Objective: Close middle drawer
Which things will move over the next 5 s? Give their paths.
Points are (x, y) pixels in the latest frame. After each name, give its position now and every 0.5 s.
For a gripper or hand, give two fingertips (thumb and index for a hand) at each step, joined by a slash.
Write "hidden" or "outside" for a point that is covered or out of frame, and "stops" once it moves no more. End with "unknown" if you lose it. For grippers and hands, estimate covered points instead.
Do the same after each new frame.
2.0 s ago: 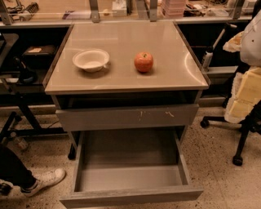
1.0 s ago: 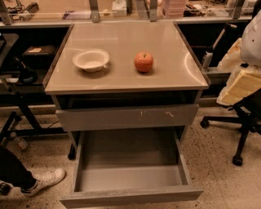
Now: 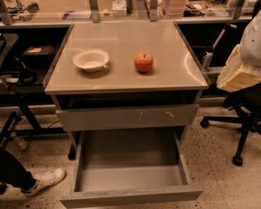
robot gripper: (218, 86)/(218, 82) (213, 110)/(212, 107) (197, 149)/(197, 145) (191, 177)/(190, 174) (191, 181)/(191, 177) (183, 196)/(183, 193) (176, 207)/(176, 205) (171, 207)/(172, 205) (167, 207)/(167, 204) (164, 206)/(164, 203) (162, 205)/(162, 202)
human hand: outside (7, 148)/(17, 144) (12, 147)/(23, 143) outside (1, 138)/(7, 133) (6, 139)/(18, 133) outside (0, 141)/(2, 136) (0, 141)/(2, 137) (0, 139)/(3, 134) (0, 133)/(1, 128)

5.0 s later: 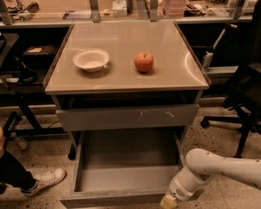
gray wooden drawer: (130, 164) (130, 164) (130, 164) (130, 159) (130, 154) (130, 154) (130, 154) (130, 154) (130, 154) (129, 151) (129, 148)
robot gripper: (162, 205)/(162, 202) (162, 206)/(162, 202) (162, 206)/(162, 202) (161, 207)/(168, 192) (160, 207)/(169, 189) (161, 207)/(166, 194) (162, 207)/(162, 203) (160, 201)/(160, 198) (156, 192)/(157, 189) (155, 190)/(156, 187) (154, 193)/(158, 183)
human hand: (0, 133)/(1, 128) outside outside outside outside outside outside (0, 122)/(1, 117) (0, 114)/(4, 118) outside outside

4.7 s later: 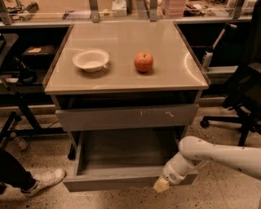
gray wooden drawer: (129, 150) (129, 147) (129, 143) (129, 141) stops
robot gripper: (155, 190)/(156, 186) (154, 195)/(159, 181) (153, 200)/(163, 176) (153, 202)/(164, 174) (153, 199)/(160, 177) (154, 193)/(157, 183) (153, 187)/(153, 183) (149, 181)/(150, 178) (146, 176)/(147, 174) (145, 173)/(145, 171) (145, 173)/(145, 171)

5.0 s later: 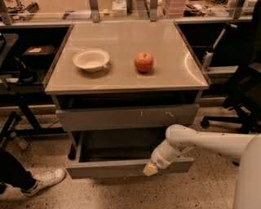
gray wooden drawer: (129, 140) (129, 139) (129, 137) (128, 133) (128, 130) (128, 130) (128, 130) (128, 129) (128, 127) stops
robot gripper: (145, 173)/(145, 171) (143, 179)/(146, 168) (142, 181)/(146, 166) (142, 180)/(147, 165) (142, 180)/(147, 164) (144, 173)/(145, 170) (143, 166)/(143, 163) (141, 158)/(142, 156) (141, 156)/(142, 154) (140, 160)/(143, 152) (139, 163)/(144, 149)
human hand: outside outside outside outside outside (0, 130)/(5, 127) (1, 127)/(8, 123) (1, 123)/(11, 119) outside outside outside

